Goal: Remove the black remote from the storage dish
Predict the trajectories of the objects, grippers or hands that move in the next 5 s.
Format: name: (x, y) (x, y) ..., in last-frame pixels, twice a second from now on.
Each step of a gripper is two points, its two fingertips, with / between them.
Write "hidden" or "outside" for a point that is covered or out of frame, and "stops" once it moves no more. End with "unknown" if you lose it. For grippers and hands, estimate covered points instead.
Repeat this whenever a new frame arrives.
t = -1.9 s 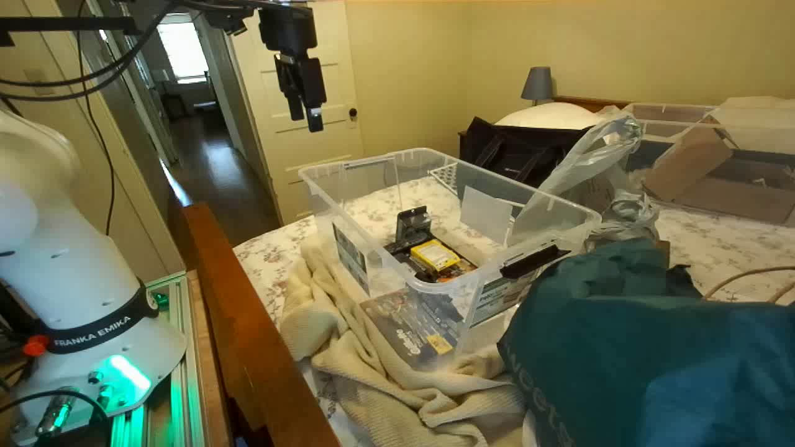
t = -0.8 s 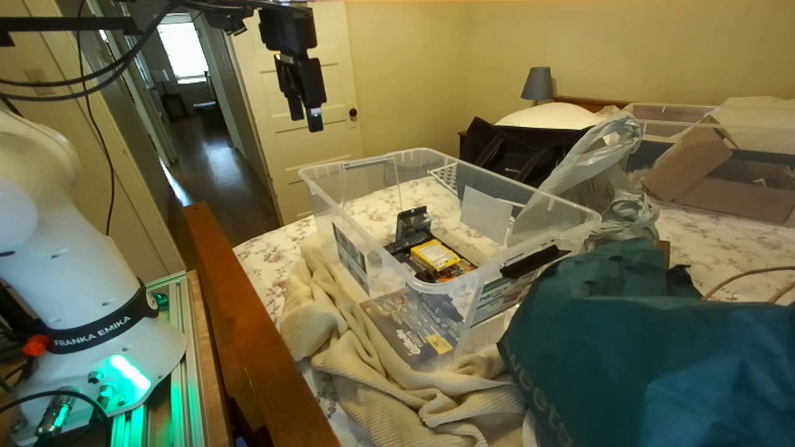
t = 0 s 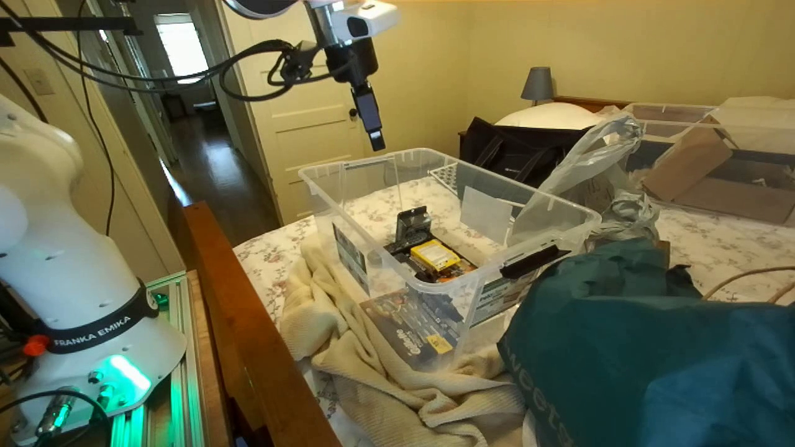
gripper: (381, 149)/(375, 131) (393, 170)/(391, 151) (392, 185)/(397, 165) (412, 217)/(428, 194) (429, 239)/(446, 216) (432, 237)/(447, 214) (432, 257)/(450, 236) (440, 270)/(456, 252) (435, 283)/(450, 267) (435, 293)/(448, 280) (436, 297)/(444, 290)

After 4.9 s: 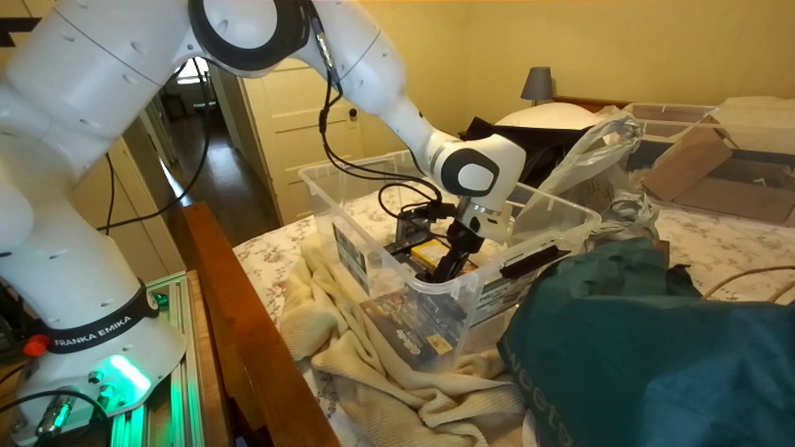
black remote: (457, 294) (457, 294) (457, 294) (457, 294) (457, 294) (457, 294) (456, 294) (455, 286) (464, 275) (481, 251) (493, 224)
gripper: (435, 297)/(446, 288) (439, 294)/(443, 291) (441, 294)/(444, 292) (437, 291)/(446, 283) (426, 292)/(439, 284) (424, 297)/(437, 289) (427, 299)/(434, 294) (435, 293)/(436, 292) (451, 286)/(453, 284) (469, 257)/(471, 255) (481, 226)/(484, 223)

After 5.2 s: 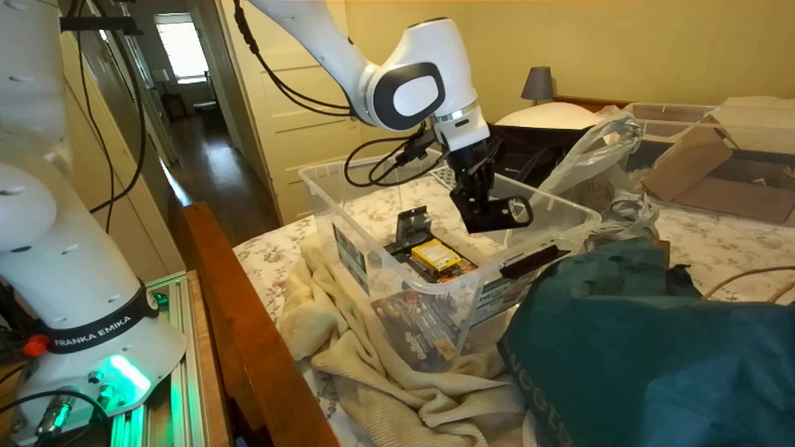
black remote: (497, 215) (495, 211) (494, 211) (506, 186) (508, 142) (505, 124) (513, 129) (513, 141) (506, 164) (481, 232) (467, 236)
gripper: (483, 217)/(486, 214) (482, 214)/(484, 211) (482, 214)/(484, 211) (493, 192)/(494, 188) (494, 152)/(495, 149) (488, 131)/(489, 128) (500, 136)/(501, 132) (501, 147)/(502, 144) (500, 156)/(503, 150) (500, 158)/(507, 140) (500, 157)/(507, 134)

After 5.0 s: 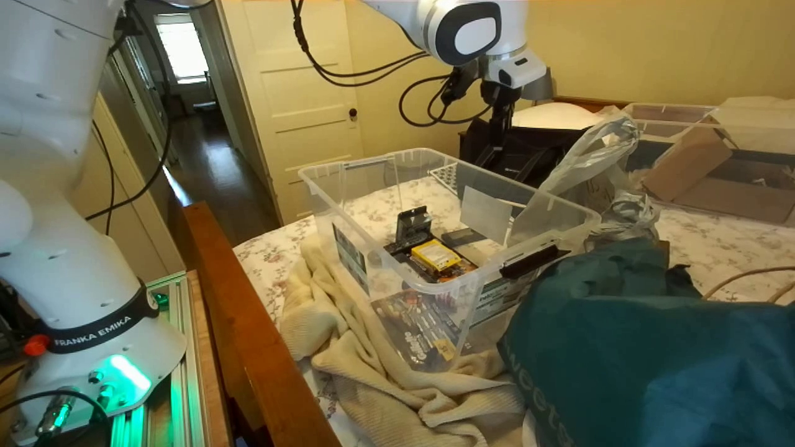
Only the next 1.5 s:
gripper: (500, 157)/(507, 134) (499, 154)/(499, 135) (485, 154)/(476, 137) (479, 155)/(468, 139)

